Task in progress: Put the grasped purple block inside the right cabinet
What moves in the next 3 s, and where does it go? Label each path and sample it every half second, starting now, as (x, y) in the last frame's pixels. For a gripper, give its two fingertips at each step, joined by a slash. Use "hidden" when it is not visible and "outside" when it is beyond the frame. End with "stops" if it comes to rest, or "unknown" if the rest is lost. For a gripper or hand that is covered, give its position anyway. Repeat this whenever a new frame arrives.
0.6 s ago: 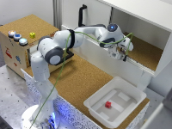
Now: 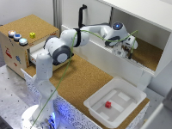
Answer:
purple block: (130, 50) (128, 51) (127, 51) stops
gripper: (130, 47)/(126, 46) (130, 47)/(124, 45) (126, 46)/(116, 42) (124, 46)/(114, 43) (123, 46)/(113, 43) (112, 47)/(101, 44) (93, 46)/(83, 43)

